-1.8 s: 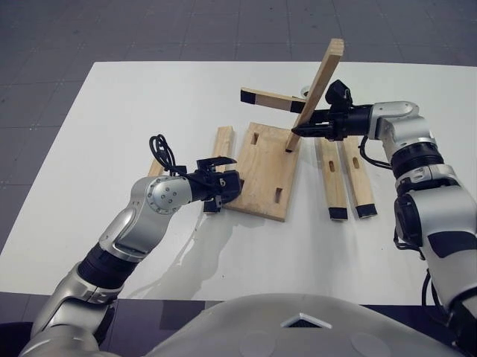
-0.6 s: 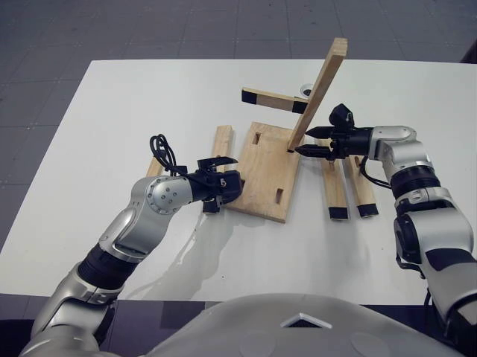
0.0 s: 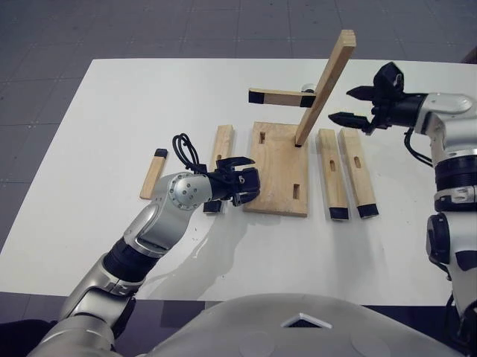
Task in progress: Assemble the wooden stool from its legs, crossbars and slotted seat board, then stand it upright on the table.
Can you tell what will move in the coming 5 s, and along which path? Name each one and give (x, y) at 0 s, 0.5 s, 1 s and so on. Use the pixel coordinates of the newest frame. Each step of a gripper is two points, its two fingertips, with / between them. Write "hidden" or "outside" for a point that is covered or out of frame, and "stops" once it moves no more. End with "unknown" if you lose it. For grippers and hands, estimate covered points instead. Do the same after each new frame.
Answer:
slotted wooden seat board: (277, 168) (277, 168) (277, 168) (277, 168) (277, 169) (280, 168) (284, 162) stops
wooden stool leg: (324, 91) (323, 90) (323, 90) (323, 91) (323, 91) (327, 90) (333, 84) stops
wooden crossbar with black ends: (282, 98) (281, 97) (282, 97) (282, 98) (283, 98) (286, 97) (290, 91) stops
wooden stool leg: (358, 172) (358, 172) (358, 172) (358, 172) (358, 172) (358, 172) (358, 172) (358, 172) (357, 172) (358, 172) (369, 171)
left gripper: (255, 161)/(254, 196) (255, 161)/(254, 196) (255, 161)/(254, 196) (255, 162)/(254, 196) (255, 162)/(254, 196) (257, 159)/(260, 191) (262, 152)/(271, 181) (221, 117)/(246, 146) (167, 126)/(217, 145) (156, 87)/(209, 109) (164, 93)/(215, 114)
right gripper: (328, 116)/(346, 93) outside outside outside (305, 1)/(317, 0) (338, 2)/(349, 0) (398, 0)/(409, 0) (380, 102)/(392, 101) (368, 143)/(384, 141) (365, 199)/(393, 190) (365, 195)/(394, 186)

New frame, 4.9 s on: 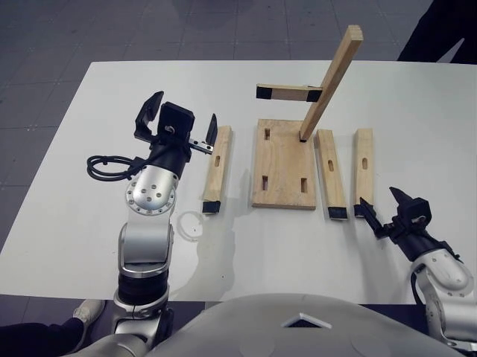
wooden stool leg: (364, 173) (391, 166) (417, 161) (408, 159) (414, 122) (452, 52) (426, 6) (380, 9) (358, 13) (337, 17) (322, 23)
left gripper: (163, 91)/(215, 113) (167, 97)/(217, 118) (171, 103)/(219, 124) (171, 109)/(218, 128) (163, 100)/(213, 118) (136, 12)/(205, 38) (224, 0)/(304, 0) (250, 0)/(317, 0) (263, 1)/(327, 0) (277, 1)/(337, 0) (287, 9)/(337, 0)
right gripper: (360, 197)/(390, 187) (383, 185)/(412, 179) (406, 175)/(432, 173) (402, 183)/(424, 181) (408, 154)/(432, 152) (438, 103)/(473, 97) (414, 49)/(462, 22) (380, 48)/(419, 22) (363, 56)/(399, 32) (345, 65)/(379, 43) (335, 72)/(366, 51)

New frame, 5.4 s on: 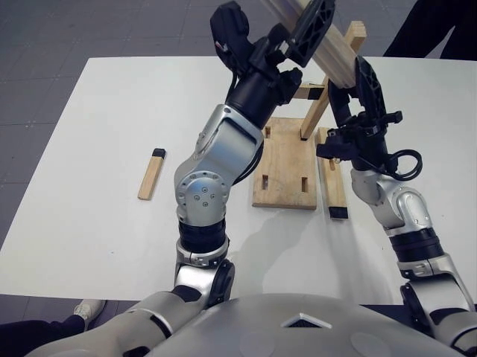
slotted wooden seat board: (285, 162) (285, 162) (285, 162) (285, 162) (285, 162) (285, 162) (285, 162) (285, 162) (298, 175) (303, 175) (305, 170)
wooden stool leg: (332, 83) (332, 83) (332, 83) (332, 83) (332, 83) (332, 83) (332, 83) (332, 83) (338, 92) (333, 89) (324, 82)
wooden crossbar with black ends: (290, 91) (290, 91) (290, 91) (290, 91) (290, 91) (290, 91) (290, 91) (290, 91) (296, 106) (294, 107) (290, 104)
wooden stool leg: (313, 30) (309, 36) (313, 36) (291, 29) (240, 57) (211, 80) (209, 82) (215, 88) (216, 84) (225, 85) (236, 87)
wooden stool leg: (332, 174) (332, 174) (332, 174) (332, 174) (332, 174) (332, 174) (332, 174) (332, 174) (338, 173) (347, 168) (357, 162)
left gripper: (292, 19)/(332, 0) (289, 19)/(319, 0) (287, 15)/(317, 0) (257, 4)/(283, 0) (238, 45)/(255, 56) (232, 79)/(245, 98) (226, 81)/(240, 98) (230, 86)/(244, 104) (232, 84)/(246, 101) (241, 84)/(255, 101) (252, 86)/(267, 103)
right gripper: (330, 77)/(359, 56) (329, 83)/(357, 64) (330, 81)/(375, 62) (354, 103)/(405, 84) (361, 114)/(403, 92) (345, 128)/(373, 107) (315, 165)/(321, 155) (301, 181)/(302, 174) (323, 200)/(322, 192) (331, 195)/(330, 187) (335, 184)/(332, 176)

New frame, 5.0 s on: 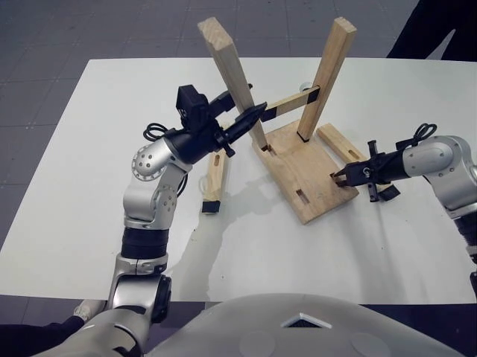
wooden stool leg: (236, 87) (235, 91) (235, 93) (237, 95) (239, 96) (244, 103) (250, 118) (241, 104) (246, 109) (252, 119) (255, 127)
left gripper: (252, 86)/(267, 103) (249, 87)/(264, 103) (247, 89)/(263, 103) (249, 89)/(265, 104) (250, 89)/(267, 104) (254, 95)/(270, 110) (262, 111)/(277, 126) (253, 97)/(269, 111) (256, 100)/(272, 113) (261, 109)/(277, 123) (265, 117)/(280, 131)
right gripper: (335, 184)/(332, 176) (323, 156)/(323, 148) (314, 148)/(315, 139) (308, 167)/(308, 159) (302, 187)/(301, 179) (301, 200)/(300, 193) (308, 204)/(306, 196) (299, 168)/(298, 159) (303, 144)/(303, 135) (303, 143)/(303, 134) (304, 149)/(304, 140)

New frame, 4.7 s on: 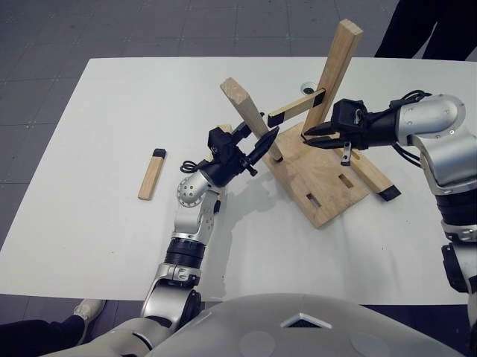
slotted wooden seat board: (312, 173) (312, 174) (310, 167) (310, 167) (310, 167) (310, 168) (311, 169) (311, 172) (305, 175) stops
wooden stool leg: (329, 84) (329, 85) (329, 79) (329, 79) (329, 79) (329, 79) (329, 81) (330, 85) (325, 89) (319, 88) (321, 87)
wooden crossbar with black ends: (297, 108) (296, 109) (296, 101) (296, 101) (296, 101) (296, 101) (296, 102) (297, 107) (291, 112) (285, 112) (287, 111)
wooden stool leg: (255, 123) (256, 129) (243, 116) (249, 113) (248, 110) (249, 110) (250, 114) (251, 119) (252, 123) (248, 122) (250, 120)
left gripper: (263, 113)/(279, 127) (266, 119)/(280, 134) (255, 106)/(270, 120) (263, 105)/(276, 119) (261, 103)/(275, 118) (262, 103)/(275, 118) (264, 110)/(274, 125) (265, 116)/(274, 132) (264, 121)/(274, 137) (260, 121)/(271, 136) (261, 119)/(272, 133)
right gripper: (303, 143)/(303, 134) (304, 153)/(305, 144) (305, 157)/(306, 149) (306, 161)/(307, 153) (306, 164)/(307, 155) (307, 163)/(308, 155) (309, 162)/(309, 154) stops

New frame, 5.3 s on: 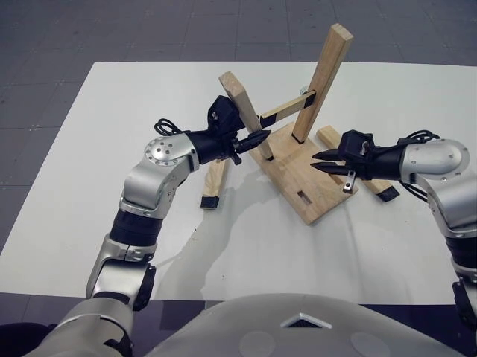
slotted wooden seat board: (303, 172) (299, 169) (295, 167) (291, 165) (291, 165) (290, 165) (290, 164) (291, 164) (294, 163) stops
wooden stool leg: (320, 86) (315, 83) (309, 81) (305, 80) (307, 80) (309, 81) (311, 81) (311, 81) (314, 80) stops
wooden crossbar with black ends: (287, 109) (282, 108) (277, 107) (273, 105) (275, 104) (276, 102) (277, 100) (278, 100) (281, 99) stops
wooden stool leg: (248, 118) (244, 117) (240, 116) (237, 114) (239, 110) (241, 106) (242, 103) (243, 102) (247, 101) stops
left gripper: (260, 117)/(271, 131) (256, 116)/(267, 130) (252, 115)/(263, 128) (248, 113)/(259, 127) (250, 111)/(260, 125) (251, 108)/(261, 122) (253, 106)/(262, 120) (254, 105)/(262, 120) (257, 104)/(266, 118) stops
right gripper: (310, 164)/(312, 157) (308, 160)/(310, 153) (306, 156)/(308, 148) (301, 150)/(303, 142) (281, 133)/(285, 125) (261, 116)/(266, 108) (252, 82)/(260, 76) (258, 0)/(271, 0) (164, 0)/(175, 0) (162, 6)/(173, 5) (157, 32)/(165, 25)

